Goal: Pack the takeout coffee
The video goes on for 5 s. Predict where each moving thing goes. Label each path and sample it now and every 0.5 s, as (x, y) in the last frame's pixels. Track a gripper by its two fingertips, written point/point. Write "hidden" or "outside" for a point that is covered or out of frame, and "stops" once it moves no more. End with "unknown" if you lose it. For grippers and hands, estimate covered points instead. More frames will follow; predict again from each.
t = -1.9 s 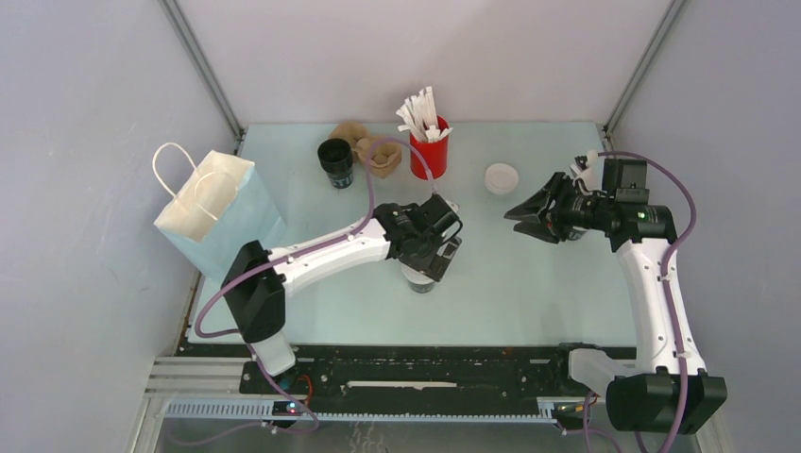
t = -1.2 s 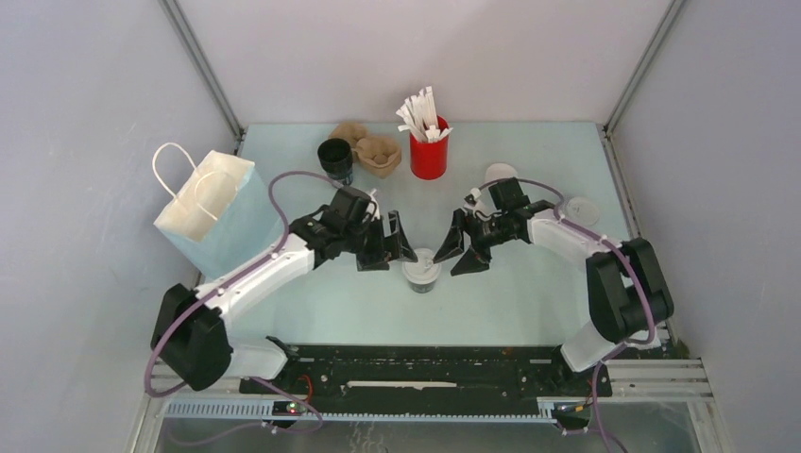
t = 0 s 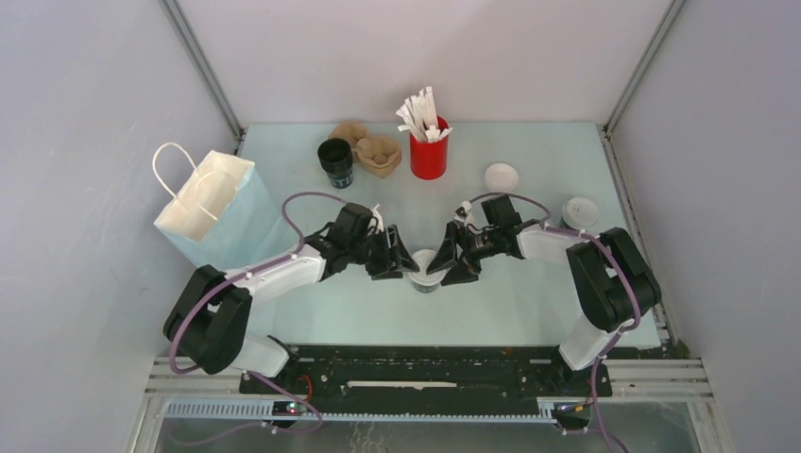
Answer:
black coffee cup with white lid: (424, 272) (427, 272) (433, 271) (436, 270) (436, 270) (464, 267) (513, 261) (562, 255) (573, 255) stops
robot's left gripper: (403, 276)/(417, 270) (401, 276)/(418, 270) (396, 252)/(422, 245) (367, 243)/(395, 238) (362, 249)/(391, 243) (362, 250)/(390, 245) (362, 251)/(391, 246) (360, 254)/(389, 250) (339, 229)/(372, 224) (339, 222)/(374, 216) (352, 185)/(385, 192)
robot's right gripper: (427, 271)/(441, 283) (437, 265)/(448, 278) (437, 244)/(465, 245) (423, 261)/(455, 247) (422, 271)/(453, 254) (423, 274)/(451, 257) (466, 258)/(496, 249) (558, 247)/(590, 258) (560, 245)/(593, 260) (560, 238)/(596, 253) (491, 220)/(527, 224)

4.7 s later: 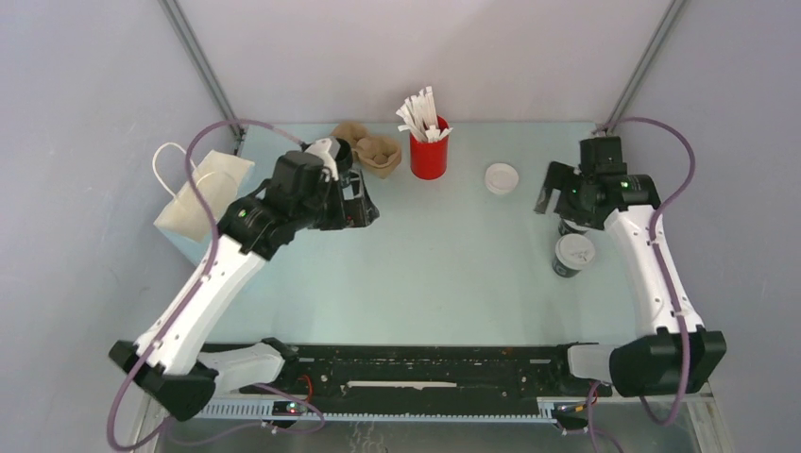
robot's left gripper: (341, 215)/(376, 212) (367, 166)/(394, 176) (381, 152)/(397, 162) (388, 156)/(399, 163) (390, 157)/(398, 161) (390, 154)/(398, 158) (390, 156)/(398, 161) (390, 160)/(396, 163) (391, 158)/(397, 161) (389, 158)/(393, 159) (390, 151)/(393, 153)
robot's right gripper: (539, 211)/(577, 223) (491, 226)/(527, 231) (501, 233)/(537, 239) (503, 234)/(539, 239) (503, 236)/(540, 241) (503, 239)/(539, 244) stops

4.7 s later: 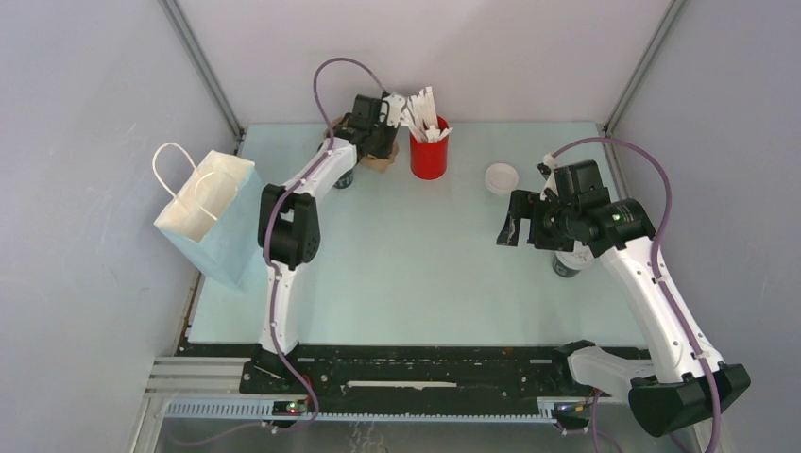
brown pulp cup carrier: (364, 143) (363, 144) (363, 142) (365, 141) (373, 148) (376, 150) (374, 142) (367, 122) (353, 100) (391, 217) (408, 264)
brown pulp cup carrier: (365, 146) (365, 147) (365, 145) (367, 145) (376, 152) (379, 156) stops
robot's left gripper: (388, 149)/(391, 151) (389, 152)/(392, 154) (391, 166)/(394, 168) (392, 164)/(394, 166) (399, 163)/(401, 165) (400, 168)/(402, 169) (398, 153)/(399, 153) (388, 126)/(388, 126) (377, 104)/(377, 104) (401, 273)/(401, 274) (402, 307)/(402, 308)
robot's right gripper: (499, 241)/(535, 245) (500, 241)/(536, 244) (502, 242)/(538, 245) (502, 244)/(538, 247) (502, 244)/(538, 247) (501, 246)/(537, 249) (501, 247)/(537, 250) (499, 245)/(535, 248) (488, 233)/(522, 238) (489, 222)/(517, 210) (419, 273)/(436, 238)

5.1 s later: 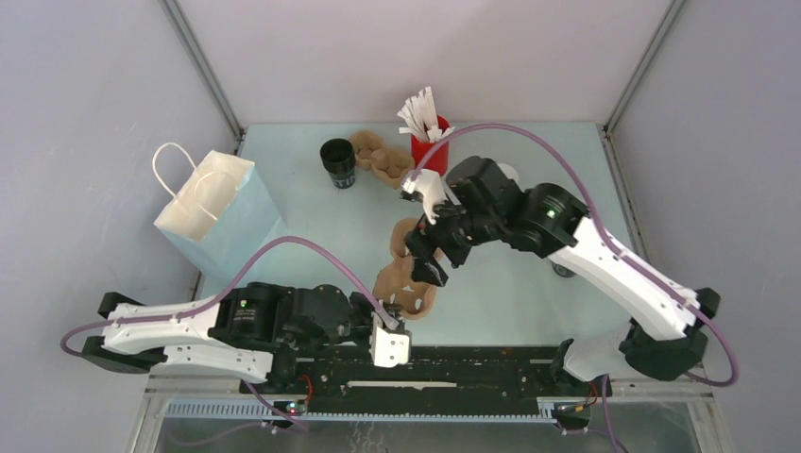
brown pulp cup carrier: (411, 269) (411, 273) (409, 288) (407, 289) (405, 289) (405, 289) (408, 286) (438, 267) (440, 270) (439, 275) (440, 278)
robot's left gripper: (402, 309)/(402, 310) (400, 313)/(400, 314) (394, 326)/(394, 326) (390, 328)/(389, 328) (390, 328)/(390, 328) (389, 327)/(389, 328) (389, 320)/(386, 333) (298, 183)/(340, 199) (171, 194)/(217, 174) (187, 196)/(225, 181) (216, 196)/(219, 195)
robot's right gripper: (412, 278)/(430, 245) (421, 256)/(445, 235) (423, 227)/(436, 222) (416, 246)/(424, 244) (419, 244)/(425, 244) (419, 246)/(423, 246) (422, 251)/(422, 251) (469, 234)/(469, 234) (475, 240)/(475, 240) stops

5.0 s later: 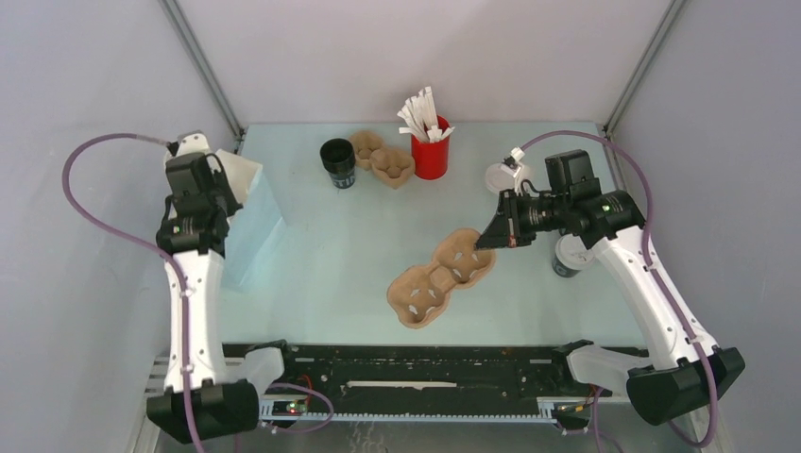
light blue paper bag: (228, 216) (285, 253) (341, 270) (436, 269) (456, 263) (441, 253) (423, 243) (423, 243) (406, 223) (357, 164) (382, 201)
brown pulp cup carrier: (441, 278) (448, 255) (483, 225) (541, 197) (556, 191) (556, 196) (547, 204) (534, 210) (529, 207) (522, 199) (517, 202)
robot's left gripper: (220, 198)/(222, 197) (267, 229)/(267, 229) (369, 249)/(369, 249) (453, 241)/(453, 241) (443, 213)/(470, 237) (370, 193)/(401, 184) (386, 207)/(414, 200) (357, 203)/(384, 194) (383, 191)/(383, 191) (374, 120)/(374, 120) (409, 213)/(409, 213)
robot's right gripper: (476, 246)/(476, 246) (479, 235)/(479, 235) (525, 214)/(525, 214) (597, 188)/(597, 188) (600, 187)/(600, 187) (601, 196)/(601, 196) (593, 201)/(593, 201) (579, 205)/(579, 205) (573, 202)/(573, 202) (569, 194)/(569, 194) (566, 200)/(566, 200)

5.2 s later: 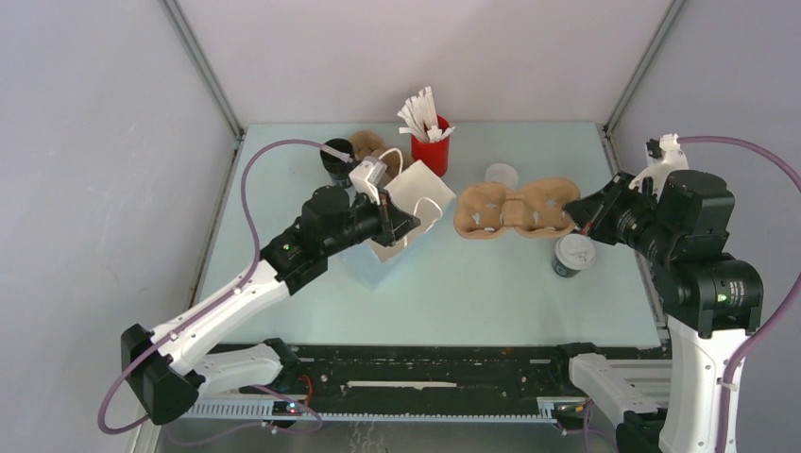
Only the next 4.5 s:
light blue paper bag: (394, 224) (405, 239) (409, 245) (409, 247) (409, 244) (387, 202) (403, 232) (410, 250) (396, 244) (389, 244)
brown pulp cup carrier: (517, 209) (514, 210) (513, 198) (479, 186) (481, 176) (494, 178) (463, 212) (434, 236) (413, 240) (404, 240)
robot's left gripper: (418, 219)/(418, 219) (414, 216)/(415, 216) (385, 215)/(415, 225) (361, 180)/(394, 181) (389, 183)/(391, 183) (396, 159)/(396, 159) (401, 183)/(401, 183) (406, 190)/(406, 190) (410, 185)/(410, 185) (404, 192)/(404, 192)
robot's right gripper: (567, 204)/(567, 204) (562, 206)/(562, 206) (567, 197)/(567, 197) (518, 160)/(518, 160) (526, 160)/(526, 160) (546, 164)/(546, 164) (512, 177)/(512, 177) (459, 209)/(459, 209) (429, 218)/(429, 218) (424, 218)/(424, 218)

